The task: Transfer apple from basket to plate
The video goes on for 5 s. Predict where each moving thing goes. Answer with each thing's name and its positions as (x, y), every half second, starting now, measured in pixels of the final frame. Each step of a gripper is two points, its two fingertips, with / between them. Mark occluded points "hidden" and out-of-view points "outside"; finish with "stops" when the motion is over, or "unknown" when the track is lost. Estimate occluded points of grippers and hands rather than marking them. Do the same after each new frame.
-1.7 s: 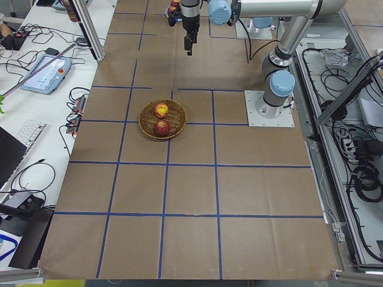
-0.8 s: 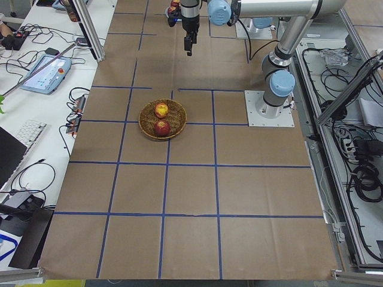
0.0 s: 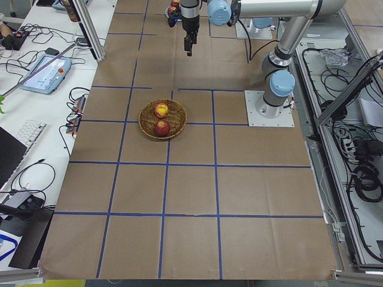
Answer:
yellow-red apple: (161, 110) (161, 110) (161, 110) (161, 110) (161, 110) (161, 109) (162, 102) (162, 96) (164, 85) (168, 67) (172, 52)
robot's left gripper: (190, 56)/(194, 45) (189, 58)/(195, 47) (173, 81)/(182, 70) (161, 104)/(171, 94) (158, 111)/(169, 101) (158, 114)/(169, 104) (159, 116)/(169, 107) (160, 109)/(166, 103) (164, 81)/(167, 75) (170, 62)/(172, 57) (171, 57)/(172, 52)

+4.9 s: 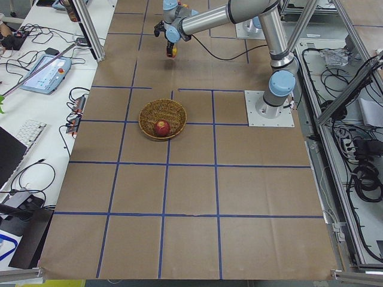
yellow-red apple: (172, 52) (171, 53) (171, 54) (171, 54) (171, 54) (171, 54) (171, 54) (171, 54) (171, 54) (171, 43) (170, 24)
robot's left gripper: (171, 57)/(172, 52) (172, 57)/(173, 52) (169, 51)/(171, 43) (171, 40)/(175, 30) (186, 39)/(189, 28) (191, 47)/(193, 36) (192, 48)/(194, 36) (194, 49)/(196, 37) stops
robot's right gripper: outside outside outside outside outside (176, 15)/(178, 6) (171, 40)/(173, 30) (168, 53)/(170, 43) (170, 59)/(171, 49) (170, 58)/(171, 52) (167, 43)/(168, 37)

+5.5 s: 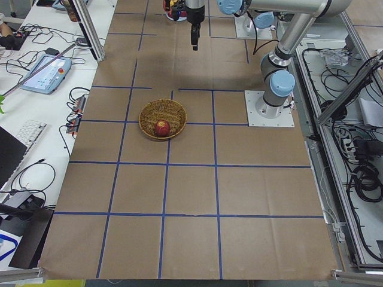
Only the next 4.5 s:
yellow-red apple: (169, 5) (176, 6) (178, 7) stops
robot's right gripper: (168, 9)/(168, 3) outside outside (177, 2)/outside (177, 4)/outside (177, 2)/outside outside outside stops

